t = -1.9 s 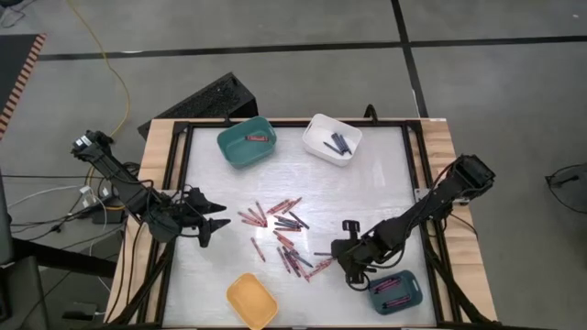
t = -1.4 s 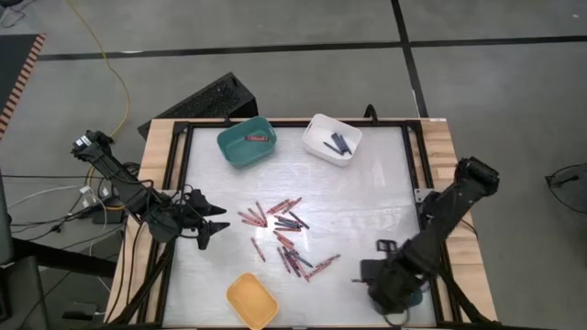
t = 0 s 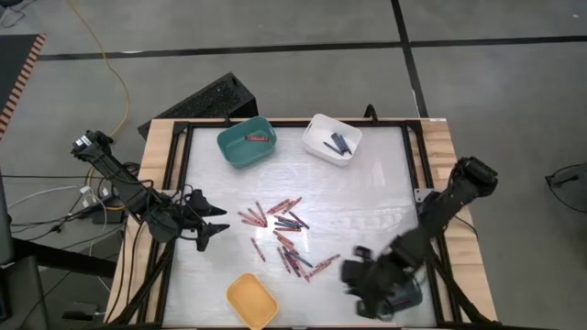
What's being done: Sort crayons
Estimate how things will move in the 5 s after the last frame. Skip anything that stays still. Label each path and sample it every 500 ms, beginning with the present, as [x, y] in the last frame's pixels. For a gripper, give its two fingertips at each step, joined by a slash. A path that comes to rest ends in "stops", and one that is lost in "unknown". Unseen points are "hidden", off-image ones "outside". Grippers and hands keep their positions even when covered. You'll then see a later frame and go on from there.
purple crayon: [299, 220] [299, 220] [299, 220] [299, 220] [299, 220] [298, 220] [302, 220] [333, 243] [370, 271] [399, 294] [397, 294]
robot's right gripper: [348, 293]/[348, 288] [316, 245]/[317, 241] [322, 227]/[323, 223] [308, 231]/[311, 222] [305, 226]/[309, 217] [307, 228]/[309, 224] [308, 224]/[309, 224] [337, 246]/[337, 245] [405, 288]/[405, 288] [409, 299]/[410, 298] [403, 298]/[404, 292]

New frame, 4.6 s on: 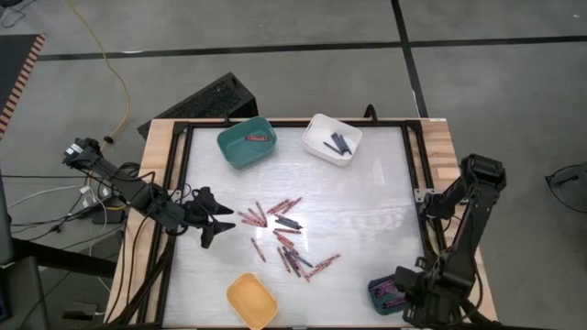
robot's right gripper: [407, 298]/[407, 297] [397, 296]/[399, 289] [335, 268]/[336, 261] [332, 269]/[331, 262] [333, 262]/[332, 255] stops

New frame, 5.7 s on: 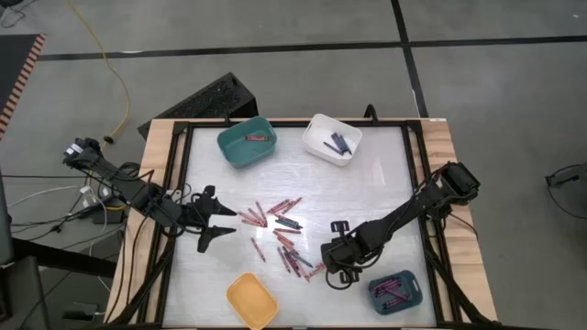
orange crayon: [327, 261] [327, 261] [327, 261] [327, 261] [327, 261] [327, 261] [327, 261] [328, 261] [321, 222] [309, 226] [292, 249]
robot's left gripper: [238, 214]/[237, 228] [238, 214]/[237, 228] [239, 209]/[239, 224] [239, 206]/[240, 219] [239, 205]/[240, 218] [238, 200]/[240, 213] [237, 201]/[240, 214] [237, 203]/[237, 217] [219, 198]/[216, 211] [219, 195]/[217, 209] [219, 191]/[218, 204]
robot's right gripper: [335, 259]/[333, 252] [335, 259]/[334, 253] [335, 259]/[334, 252] [330, 263]/[329, 256] [339, 259]/[338, 253] [336, 259]/[334, 252] [338, 265]/[336, 258] [337, 255]/[337, 254] [328, 223]/[328, 223] [306, 228]/[306, 228] [298, 238]/[298, 238]

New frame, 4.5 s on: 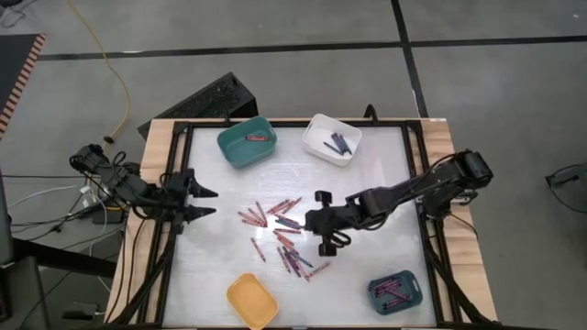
orange crayon: [309, 226] [292, 249] [275, 271] [266, 285] [262, 295] [258, 301] [254, 301] stops
orange crayon: [319, 269] [319, 269] [319, 269] hidden hidden hidden hidden hidden hidden hidden [260, 282]
robot's left gripper: [219, 195]/[217, 209] [219, 191]/[218, 204] [219, 192]/[218, 205] [219, 194]/[219, 206] [219, 194]/[219, 206] [219, 194]/[219, 206] [219, 194]/[219, 206] [219, 192]/[219, 204] [218, 198]/[216, 213] [221, 207]/[216, 220] [222, 210]/[217, 224]
robot's right gripper: [306, 228]/[306, 228] [298, 238]/[298, 238] [283, 269]/[283, 269] [259, 291]/[259, 291] [261, 303]/[260, 302] [266, 302]/[263, 294] [311, 268]/[309, 260] [320, 274]/[318, 267] [323, 272]/[321, 268] [315, 268]/[315, 267] [261, 284]/[261, 283]

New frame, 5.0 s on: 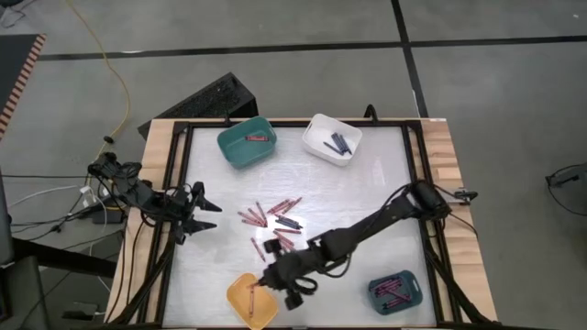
orange crayon: [260, 282] [256, 301] [258, 303] [262, 297] stops
robot's right gripper: [261, 284]/[261, 283] [254, 303]/[253, 302] [255, 309]/[253, 304] [255, 264]/[255, 259] [258, 260]/[257, 255] [257, 251]/[257, 246] [258, 238]/[258, 233] [260, 227]/[261, 222] [261, 209]/[262, 205] stops

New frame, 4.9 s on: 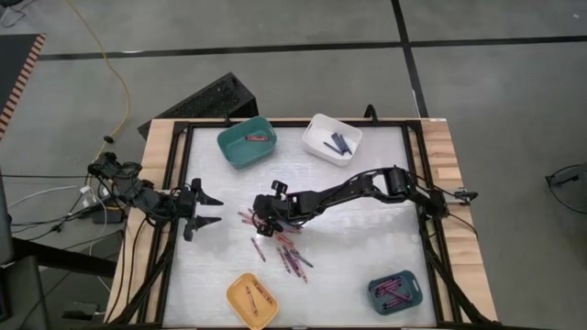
orange crayon: hidden hidden hidden [252, 280] [250, 304] [255, 301] stops
red crayon: hidden [292, 192] [290, 187] [287, 177] [285, 170] [284, 166] [284, 167] hidden [284, 167] stops
robot's right gripper: [259, 208]/[260, 204] [260, 211]/[261, 208] [263, 212]/[263, 211] [248, 235]/[248, 235] [248, 306]/[248, 306] [249, 310]/[246, 303] [266, 231]/[264, 222] [284, 181]/[283, 174] [292, 169]/[291, 163] [294, 171]/[293, 165] [296, 171]/[296, 171]

